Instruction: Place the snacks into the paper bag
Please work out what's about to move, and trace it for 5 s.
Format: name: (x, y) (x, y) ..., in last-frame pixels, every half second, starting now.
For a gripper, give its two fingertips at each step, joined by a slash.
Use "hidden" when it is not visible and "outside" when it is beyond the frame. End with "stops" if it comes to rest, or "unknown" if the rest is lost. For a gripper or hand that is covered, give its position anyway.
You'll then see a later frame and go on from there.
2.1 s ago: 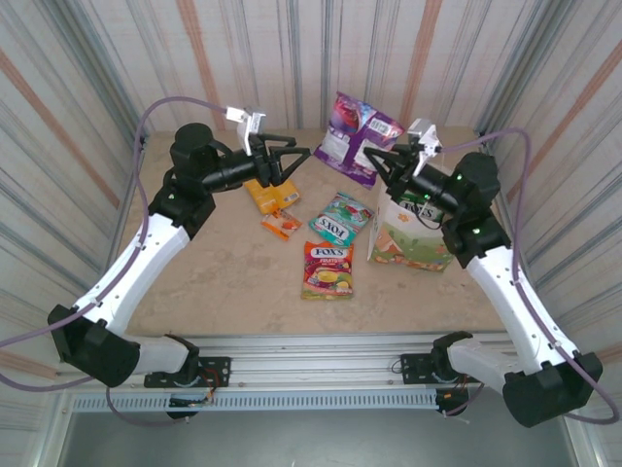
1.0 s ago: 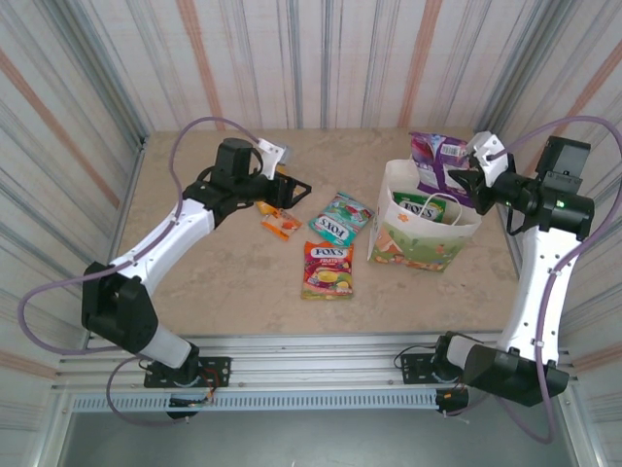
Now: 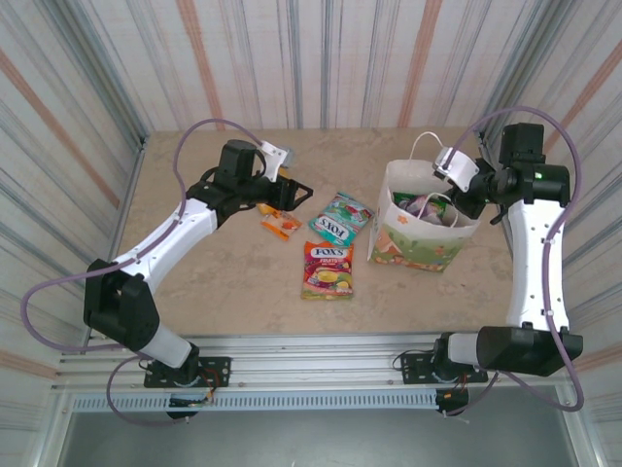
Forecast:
yellow snack bag: (272, 191) (272, 191) (272, 191) (272, 191) (272, 191) (272, 191) (272, 191) (273, 191) (275, 188) (278, 172) (302, 171)
robot's left gripper: (294, 186)/(311, 193) (294, 188)/(310, 194) (292, 198)/(308, 200) (261, 207)/(275, 200) (244, 207)/(253, 198) (248, 196)/(256, 188) (250, 194)/(257, 186) (255, 190)/(257, 188) (255, 180)/(256, 179) (260, 162)/(261, 161) (280, 161)/(281, 161)
robot's right gripper: (440, 199)/(449, 185) (435, 185)/(452, 170) (400, 188)/(420, 180) (343, 193)/(364, 183) (303, 188)/(324, 179) (290, 178)/(310, 169) (291, 179)/(310, 172) (293, 176)/(312, 169) (300, 181)/(319, 175) (312, 185)/(331, 179) (333, 180)/(350, 174)

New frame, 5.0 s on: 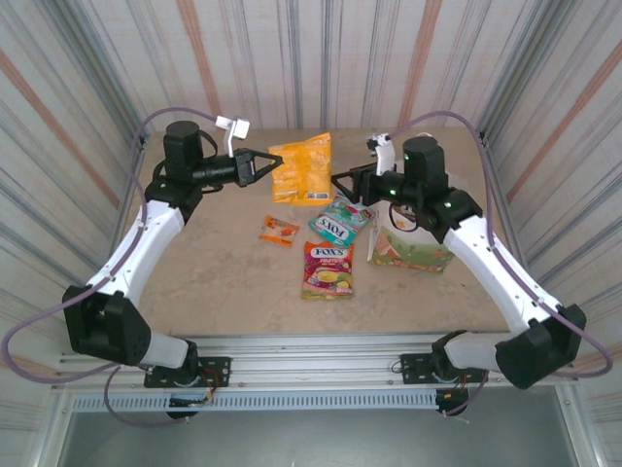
yellow snack bag: (302, 171) (317, 175) (324, 177) (328, 176) (376, 147) (424, 159) (424, 184) (421, 206) (420, 220) hidden (420, 220)
robot's left gripper: (280, 161)/(281, 161) (297, 166)/(297, 167) (299, 164)/(299, 165) (298, 160)/(300, 168) (287, 162)/(299, 171) (290, 177)/(304, 185) (296, 182)/(311, 191) (297, 183)/(312, 191) (295, 185)/(310, 192) (287, 231)/(301, 228) (292, 276)/(304, 272)
robot's right gripper: (333, 180)/(350, 174) (340, 184)/(351, 172) (339, 182)/(345, 174) (343, 178)/(345, 176) (388, 151)/(390, 149) (441, 163)/(443, 161) (440, 189)/(442, 186) (436, 198)/(450, 181) (425, 195)/(441, 177) (392, 196)/(412, 183) (385, 239)/(403, 228)

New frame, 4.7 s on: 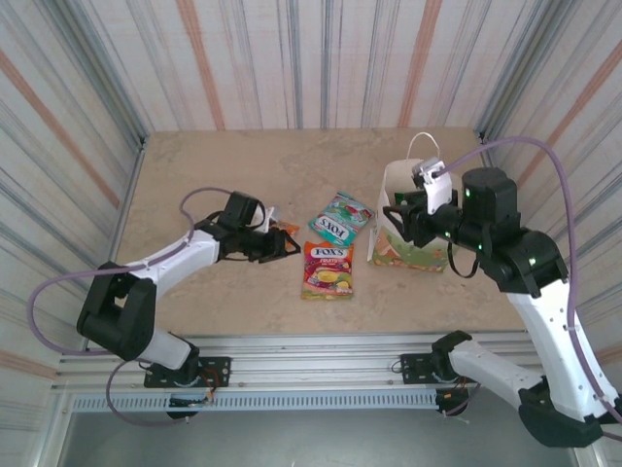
red-orange Fox's fruit candy bag: (328, 270) (328, 270) (328, 270) (329, 270) (325, 264) (306, 252) (287, 239) (290, 236) (298, 232) (303, 231) (319, 225)
robot's left gripper: (287, 254)/(299, 250) (295, 282)/(306, 279) (299, 286)/(308, 282) (310, 282)/(315, 280) (309, 274)/(310, 274) (296, 254)/(296, 254) (276, 239)/(276, 239) (273, 227)/(273, 227) (277, 223)/(277, 223) (281, 218)/(281, 218) (282, 205)/(286, 219)
robot's right gripper: (386, 211)/(405, 199) (382, 251)/(400, 241) (380, 252)/(398, 242) (380, 251)/(397, 242) (382, 252)/(399, 242) (379, 250)/(396, 239) (366, 243)/(383, 229) (346, 242)/(362, 219) (329, 235)/(342, 209) (317, 231)/(320, 216) (327, 223)/(328, 219)

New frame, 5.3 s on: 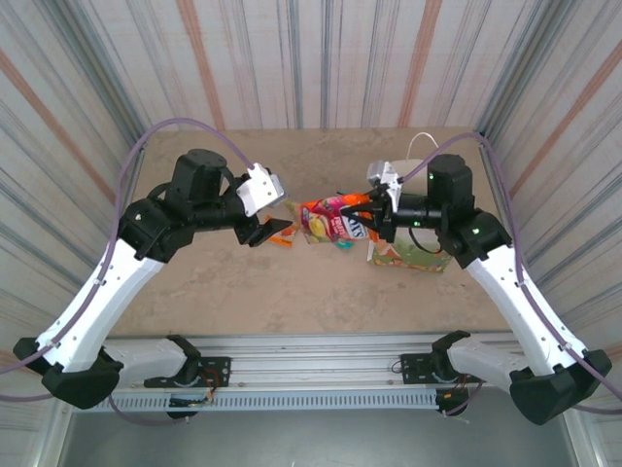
red-orange Fox's fruit candy bag: (335, 218) (372, 169) (419, 153) (436, 183) (425, 194) (417, 200) (414, 204) (418, 206) (417, 209) (416, 224) (416, 220)
robot's left gripper: (276, 194)/(289, 223) (275, 197)/(297, 221) (288, 203)/(310, 223) (295, 208)/(316, 225) (299, 205)/(320, 222) stops
robot's right gripper: (343, 212)/(344, 208) (377, 161)/(379, 157) (432, 140)/(435, 139) (443, 166)/(446, 168) (427, 177)/(430, 179) (411, 186)/(415, 187) (407, 187)/(410, 189) (432, 180)/(449, 184) (418, 197)/(432, 199) (411, 210)/(424, 211) (413, 199)/(430, 200)

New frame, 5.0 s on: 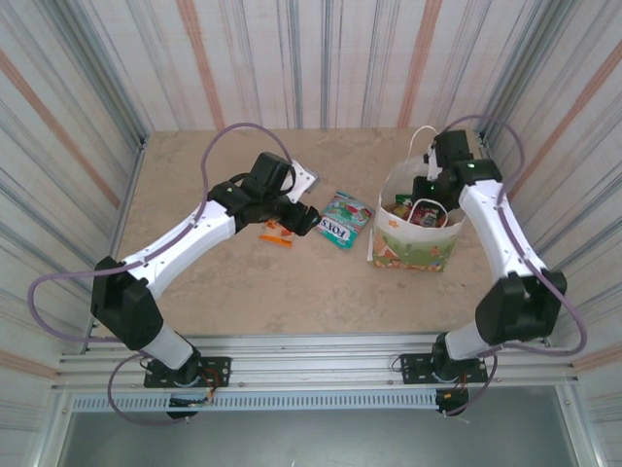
teal Fox's candy bag: (342, 220) (342, 220) (342, 220) (342, 220) (343, 219) (341, 213) (329, 196) (319, 179) (318, 161) (319, 152) (319, 149)
robot's left gripper: (297, 205)/(319, 221) (304, 196)/(323, 202) (311, 199)/(326, 201) (320, 206)/(334, 207) (328, 212)/(340, 212) (333, 211)/(336, 211) (324, 197)/(328, 198) (302, 172)/(306, 172) (296, 157)/(300, 158) (296, 149)/(299, 150) (297, 147)/(300, 148)
robot's right gripper: (412, 200)/(429, 201) (426, 188)/(445, 189) (414, 198)/(431, 198) (410, 200)/(426, 199) (409, 204)/(425, 202) (408, 204)/(424, 203) (411, 194)/(427, 191) (391, 177)/(407, 171) (356, 176)/(371, 170) (339, 168)/(351, 165) (331, 161)/(339, 159)

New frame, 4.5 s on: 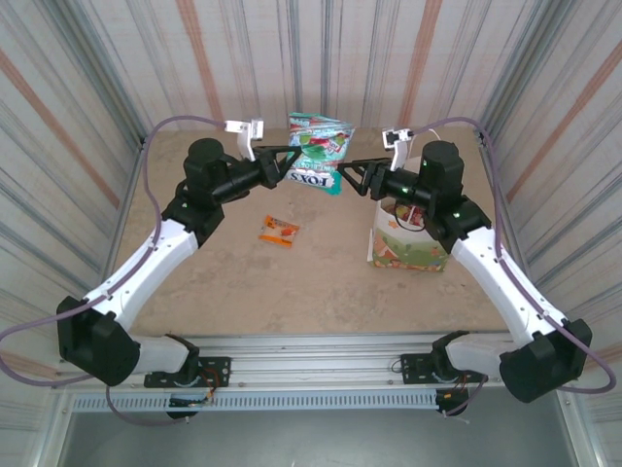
teal Fox's candy bag: (319, 152) (319, 149) (332, 145) (384, 141) (433, 157) (429, 191) (418, 198) (417, 211) (416, 212) (416, 212) hidden
robot's left gripper: (296, 150)/(299, 150) (297, 147)/(300, 148) (293, 146)/(301, 148) (280, 166)/(298, 168) (278, 185)/(297, 189) (280, 192)/(299, 195) (280, 193)/(298, 196) (279, 192)/(298, 195) (270, 198)/(289, 198) (257, 223)/(275, 220) (259, 220)/(270, 219)
robot's right gripper: (339, 169)/(352, 166) (332, 161)/(340, 159) (331, 161)/(332, 161) (401, 144)/(404, 144) (437, 174)/(441, 174) (435, 197)/(438, 198) (421, 204)/(424, 206) (428, 198)/(442, 206) (417, 186)/(433, 190) (394, 188)/(411, 187) (372, 199)/(387, 195)

